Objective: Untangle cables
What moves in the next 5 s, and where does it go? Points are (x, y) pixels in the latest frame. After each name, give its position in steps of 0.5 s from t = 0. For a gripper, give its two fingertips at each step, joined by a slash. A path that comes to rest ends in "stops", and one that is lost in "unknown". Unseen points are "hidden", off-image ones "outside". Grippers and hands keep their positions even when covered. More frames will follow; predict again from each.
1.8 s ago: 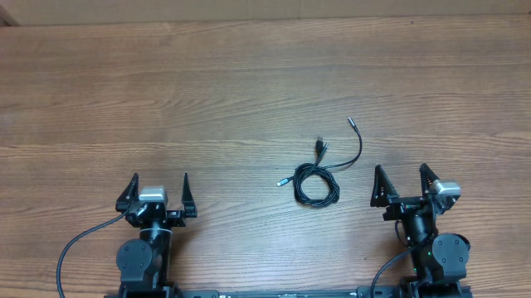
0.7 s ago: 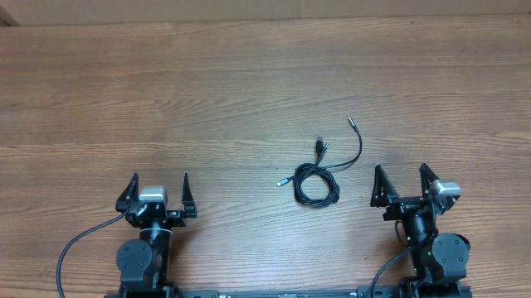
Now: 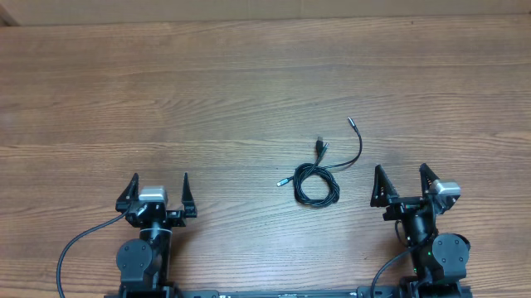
robot's left gripper: (140, 175)/(185, 175) (139, 175)/(184, 175) (140, 166)/(188, 170) (177, 163)/(220, 187) (180, 155)/(222, 178) (216, 166)/(242, 174) (222, 183)/(251, 180) (222, 177)/(265, 179) (221, 172)/(264, 174) (232, 177)/(269, 174) (283, 184)/(312, 183)

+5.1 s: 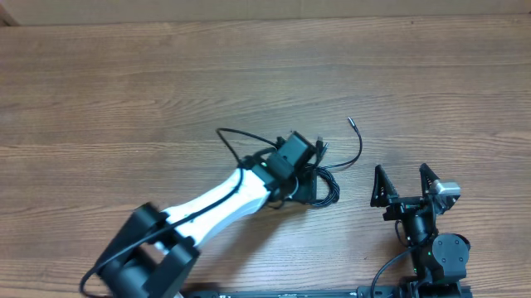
black coiled cable bundle: (319, 177) (300, 180) (285, 180) (271, 180) (263, 183) (264, 192) (260, 195) (255, 195) stops
robot's left gripper: (289, 188)/(313, 188) (287, 189)/(287, 189) (247, 189)/(275, 166) (232, 169)/(255, 176) (241, 187)/(245, 188) (243, 193)/(243, 193) (245, 195)/(245, 195) (237, 186)/(237, 186) (233, 180)/(234, 180) stops
robot's right gripper: (380, 167)/(420, 166) (380, 167)/(420, 166) (380, 167)/(420, 166) (380, 167)/(420, 166) (380, 167)/(420, 166) (380, 167)/(420, 166) (380, 167)/(420, 166) (380, 167)/(420, 166) (346, 193)/(359, 183) (336, 213)/(336, 209) (339, 199)/(346, 210)

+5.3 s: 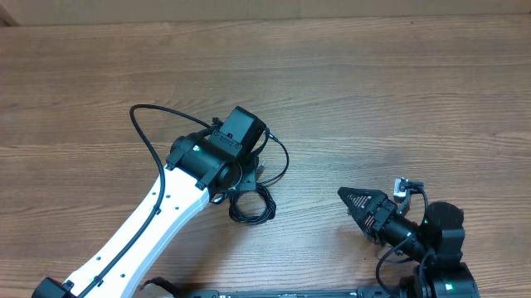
black coiled cable bundle: (255, 196) (255, 196) (255, 196) (255, 196) (258, 194) (264, 190) (270, 194) (270, 195) (272, 187) (287, 189) (285, 211)
robot's left gripper: (235, 178)/(235, 178) (247, 175)/(247, 175) (230, 194)/(252, 192) (232, 209)/(246, 206) (236, 208)/(236, 208) (236, 201)/(236, 201) (249, 194)/(250, 195) (243, 188)/(244, 188) (249, 183)/(249, 183) (257, 178)/(258, 178) (259, 199)/(259, 199)
robot's right gripper: (340, 192)/(349, 207) (333, 205)/(339, 221) (329, 214)/(339, 233) (329, 214)/(340, 236) (332, 218)/(346, 243) (336, 219)/(351, 245) (328, 214)/(342, 231) (326, 210)/(334, 234) (317, 200)/(322, 228) (311, 185)/(312, 219) (305, 173)/(306, 187)

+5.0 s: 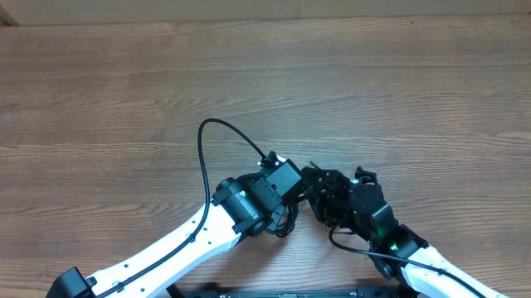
black coiled cable bundle: (285, 211) (286, 210) (281, 195) (286, 198) (292, 202) (287, 196) (280, 185) (280, 183) (280, 179) (281, 174) (278, 171)
robot's left gripper: (259, 198)/(260, 199) (259, 197)/(259, 198) (249, 185)/(250, 185) (274, 183)/(275, 183) (310, 189)/(310, 189) (330, 183)/(330, 183) (243, 171)/(278, 170) (235, 176)/(260, 176) (256, 188)/(257, 188) (254, 192)/(255, 192) (253, 180)/(254, 180)
robot's right gripper: (305, 171)/(306, 189) (298, 176)/(298, 176) (289, 183)/(289, 183) (292, 189)/(292, 189) (298, 187)/(299, 187) (293, 181)/(307, 202) (310, 177)/(325, 199) (318, 194)/(336, 218) (318, 200)/(338, 225) (318, 202)/(338, 227) (299, 203)/(317, 214)

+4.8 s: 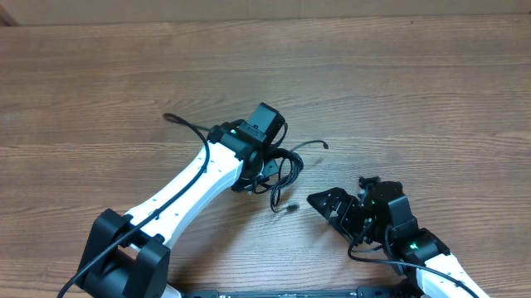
black coiled cable bundle: (281, 171) (272, 169) (276, 174) (277, 174) (278, 174) (280, 175) (282, 177) (281, 184) (292, 185) stops
robot's left gripper: (257, 177)/(257, 177) (255, 188)/(255, 188) (262, 196)/(262, 196) (263, 197)/(264, 197) (264, 197)/(264, 197) (268, 199)/(268, 199) (268, 200)/(268, 200) (262, 188)/(262, 187) (244, 175)/(270, 162) (252, 164)/(280, 165) (270, 180)/(274, 181)
robot's right gripper: (309, 200)/(328, 219) (283, 208)/(301, 205) (279, 200)/(301, 192) (276, 199)/(294, 192) (275, 200)/(290, 193) (277, 196)/(292, 191) (289, 199)/(292, 199) (302, 196)/(302, 196) (307, 194)/(307, 194) stops

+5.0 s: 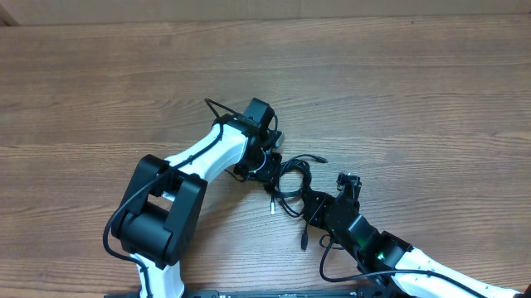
black coiled cable bundle: (292, 184) (275, 182) (273, 169) (271, 156) (268, 155) (265, 150) (259, 152) (245, 182) (238, 177) (223, 179) (227, 181)
robot's left gripper: (270, 180)/(274, 181) (256, 175)/(257, 175) (249, 148)/(250, 147) (249, 152)/(250, 151) (252, 164)/(253, 162) (242, 141)/(242, 139) (243, 152)/(243, 152) (228, 177)/(228, 177) (217, 172)/(217, 172) (201, 184)/(202, 184) (204, 186)/(205, 186)
robot's right gripper: (307, 193)/(307, 193) (310, 200)/(310, 200) (305, 198)/(323, 205) (272, 195)/(301, 211) (291, 167)/(314, 194) (316, 194)/(345, 221) (307, 190)/(338, 214) (299, 191)/(331, 208) (308, 188)/(338, 200) (308, 195)/(339, 207) (301, 207)/(333, 218)

